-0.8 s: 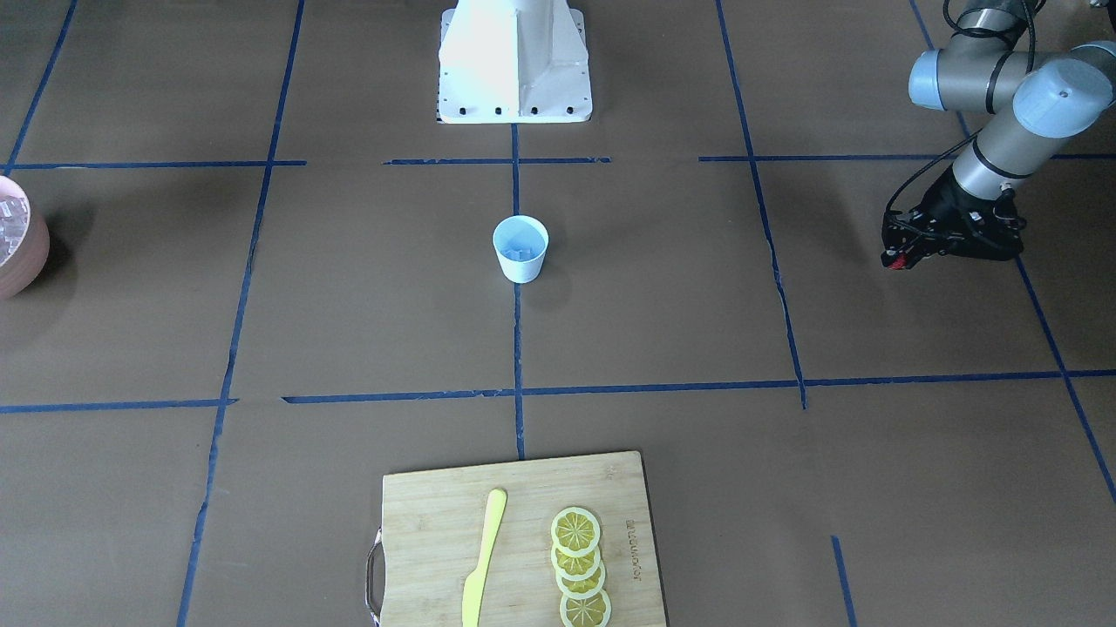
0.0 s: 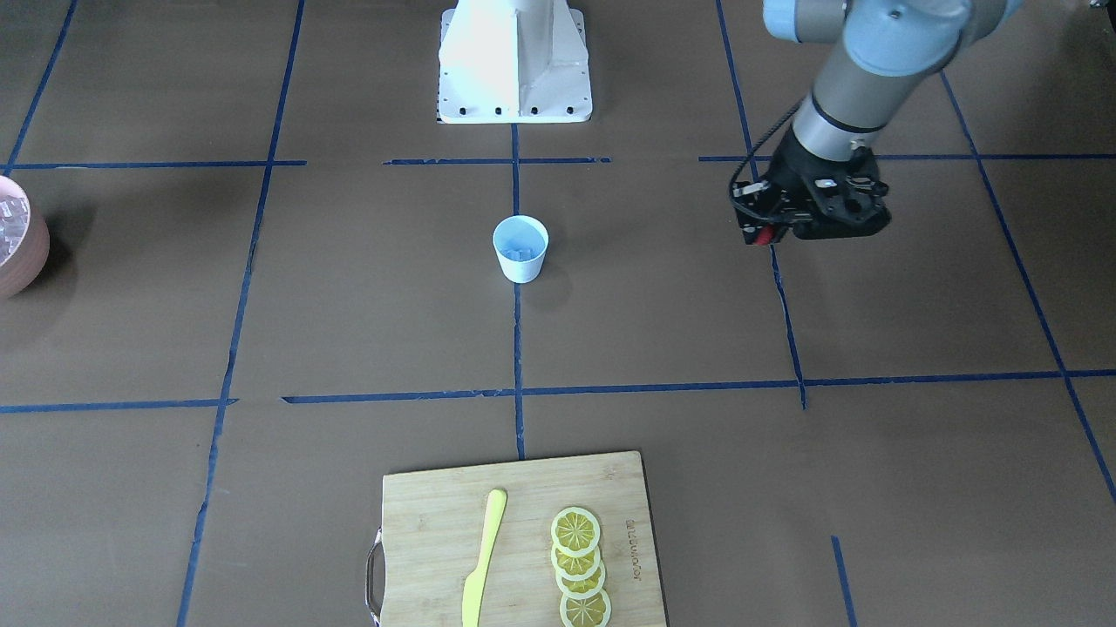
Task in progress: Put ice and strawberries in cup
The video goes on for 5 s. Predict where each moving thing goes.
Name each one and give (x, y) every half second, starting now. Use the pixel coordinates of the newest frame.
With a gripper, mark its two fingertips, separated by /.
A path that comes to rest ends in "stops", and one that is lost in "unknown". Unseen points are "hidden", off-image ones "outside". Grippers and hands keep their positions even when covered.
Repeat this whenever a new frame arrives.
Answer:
red strawberry: (762, 235) (684, 236) (606, 237) (528, 239) hidden hidden hidden hidden hidden hidden hidden
black robot gripper: (752, 239)/(772, 237) (674, 239)/(694, 238) (597, 239)/(615, 239) (519, 239)/(537, 240) (521, 226)/(536, 235) (531, 212)/(543, 230) (728, 204)/(735, 221) (909, 197)/(910, 212) outside outside outside

